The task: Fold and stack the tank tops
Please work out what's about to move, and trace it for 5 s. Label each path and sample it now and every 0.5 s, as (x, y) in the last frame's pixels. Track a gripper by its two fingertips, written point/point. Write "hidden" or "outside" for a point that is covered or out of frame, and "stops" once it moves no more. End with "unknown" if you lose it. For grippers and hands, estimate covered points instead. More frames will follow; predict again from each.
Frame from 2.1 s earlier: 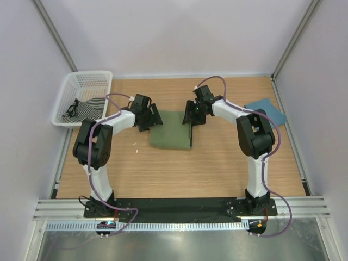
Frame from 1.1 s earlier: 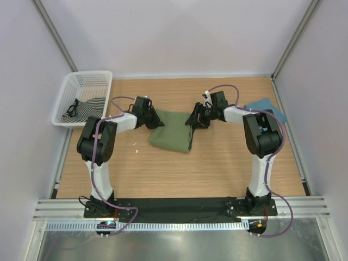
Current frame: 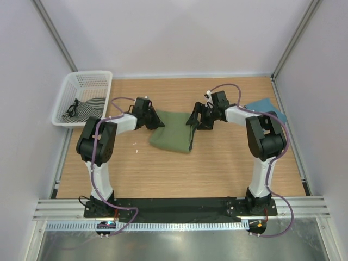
folded green tank top: (172, 131) (173, 131) (191, 128) (207, 127) stops
folded blue tank top: (266, 114) (266, 114) (266, 114) (265, 115) (264, 115) (264, 115) (264, 115) (264, 115) (264, 120) (265, 129) (250, 147)
robot's left gripper: (164, 126)/(164, 126) (165, 126)/(165, 126) (178, 124)/(178, 124) (192, 122)/(200, 118) (181, 119)/(192, 115) (217, 128)/(223, 126) (220, 137)/(225, 135) (214, 134)/(220, 132) (211, 133)/(217, 131) (206, 134)/(214, 133) (204, 140)/(212, 138)
robot's right gripper: (187, 124)/(197, 129) (183, 128)/(185, 129) (201, 123)/(201, 123) (217, 116)/(226, 123) (238, 113)/(250, 118) (250, 116)/(260, 121) (246, 114)/(257, 116) (247, 119)/(258, 117) (256, 120)/(256, 120) (249, 131)/(249, 131) (239, 148)/(239, 148)

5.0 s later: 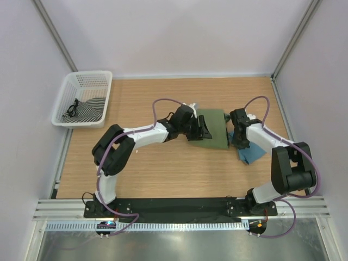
folded green tank top: (208, 129) (210, 124) (213, 109) (208, 113) stops
folded blue tank top: (250, 147) (250, 149) (238, 154) (215, 156) (215, 156) (215, 156) (215, 156) (214, 155) (220, 136) (214, 106) (209, 103)
robot's left gripper: (204, 139)/(212, 138) (210, 142)/(219, 140) (200, 119)/(209, 115) (185, 126)/(197, 122) (182, 149)/(196, 146) (194, 156)/(207, 153) (197, 157)/(205, 155) (203, 155)/(205, 155) (210, 137)/(210, 137) (207, 98)/(208, 98) (204, 95)/(204, 95)
robot's right gripper: (239, 148)/(239, 148) (238, 149)/(238, 149) (225, 155)/(225, 155) (189, 149)/(202, 152) (209, 137)/(222, 142) (223, 146)/(235, 152) (219, 148)/(227, 153) (222, 153)/(222, 153) (225, 135)/(226, 135) (226, 110)/(226, 111) (220, 106)/(220, 107)

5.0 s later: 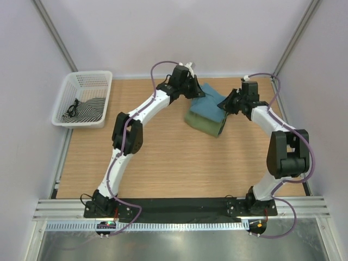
folded green tank top: (208, 113) (208, 113) (208, 113) (208, 113) (208, 113) (208, 113) (208, 113) (210, 113) (216, 116) (231, 126) (233, 127)
folded blue tank top: (209, 103) (208, 110) (208, 111) (209, 110) (209, 110) (209, 110) (209, 110) (212, 111) (220, 113) (236, 123) (238, 123)
robot's left gripper: (204, 95)/(204, 95) (197, 107)/(203, 105) (192, 102)/(202, 99) (192, 95)/(203, 93) (192, 97)/(203, 95) (189, 100)/(200, 99) (186, 98)/(197, 96) (183, 106)/(190, 103) (202, 115)/(208, 111) (205, 131)/(212, 126) (173, 132)/(186, 129)
robot's right gripper: (219, 106)/(220, 107) (214, 115)/(220, 119) (217, 113)/(226, 120) (218, 108)/(225, 114) (222, 105)/(222, 106) (221, 100)/(230, 107) (226, 105)/(234, 112) (226, 119)/(232, 124) (236, 111)/(242, 116) (237, 110)/(246, 117) (236, 115)/(251, 122)

